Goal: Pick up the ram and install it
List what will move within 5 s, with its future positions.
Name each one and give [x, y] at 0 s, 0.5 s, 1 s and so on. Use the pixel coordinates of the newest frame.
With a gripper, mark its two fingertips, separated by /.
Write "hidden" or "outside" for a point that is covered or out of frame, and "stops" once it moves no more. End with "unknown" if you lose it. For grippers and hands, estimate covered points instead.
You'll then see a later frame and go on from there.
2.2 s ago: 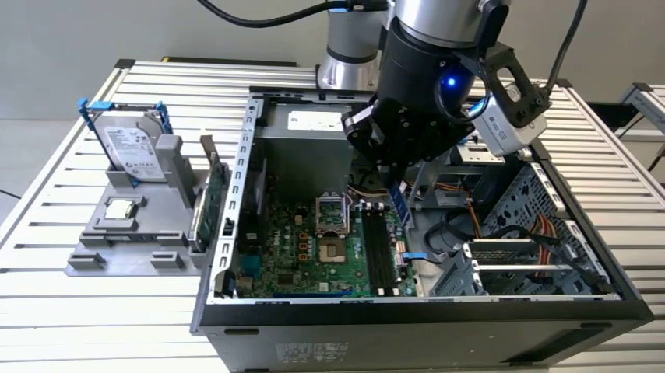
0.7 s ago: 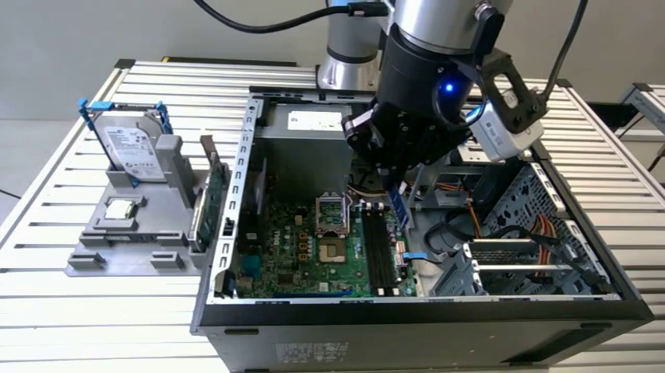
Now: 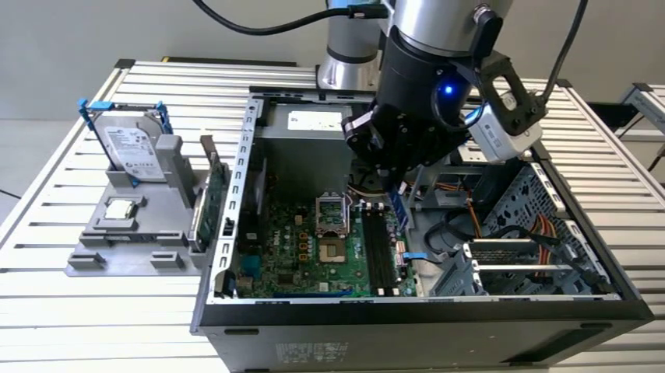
blue RAM stick: [396, 200] [396, 201] [396, 201] [396, 202] [396, 203] [396, 203] [398, 200] [399, 198] [400, 195] [403, 193] [408, 192]
gripper: [389, 185]/[389, 185] [389, 186]/[389, 186] [389, 187]/[389, 187] [389, 188]/[389, 188] [389, 188]/[389, 188] [389, 189]/[389, 189] [391, 188]/[391, 188] [392, 184]/[392, 184] [393, 179]/[393, 179] [398, 179]/[398, 179] [403, 179]/[403, 179]

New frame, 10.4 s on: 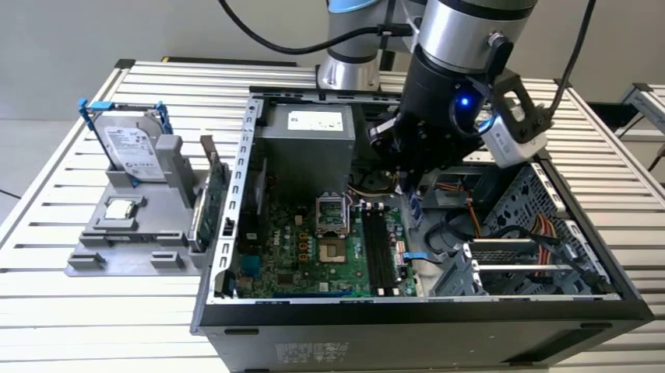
blue RAM stick: [412, 199] [411, 200] [410, 202] [409, 204] [409, 206] [408, 207] [407, 207] stops
gripper: [406, 187]/[406, 187] [406, 188]/[406, 188] [406, 190]/[406, 190] [405, 192]/[405, 192] [404, 193]/[404, 193] [404, 194]/[404, 194] [404, 194]/[404, 194] [404, 196]/[404, 196] [403, 198]/[403, 198] stops

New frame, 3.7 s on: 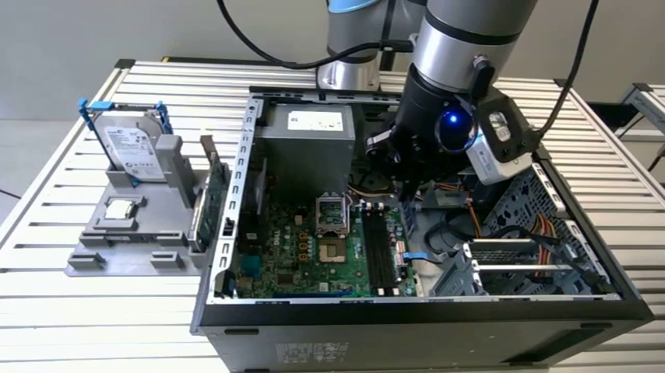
blue RAM stick: [406, 208] [406, 210] [405, 211] [404, 212] [403, 214] [402, 216] [401, 219] [400, 221] [399, 224] stops
gripper: [404, 196]/[404, 196] [403, 199]/[403, 199] [402, 201]/[402, 201] [402, 201]/[402, 201] [401, 202]/[401, 202] [400, 204]/[400, 204] [400, 205]/[400, 205] [399, 208]/[399, 208] [397, 211]/[397, 211] stops

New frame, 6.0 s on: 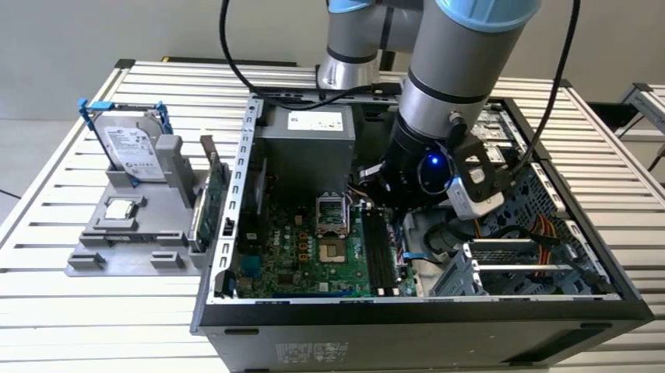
blue RAM stick: [397, 234] [396, 236] [396, 238] [395, 240] [395, 241] [395, 243] stops
gripper: [395, 220]/[395, 220] [394, 222]/[394, 222] [393, 224]/[393, 224] [393, 226]/[393, 226] [393, 226]/[393, 226] [393, 228]/[393, 228] [393, 230]/[393, 230] stops

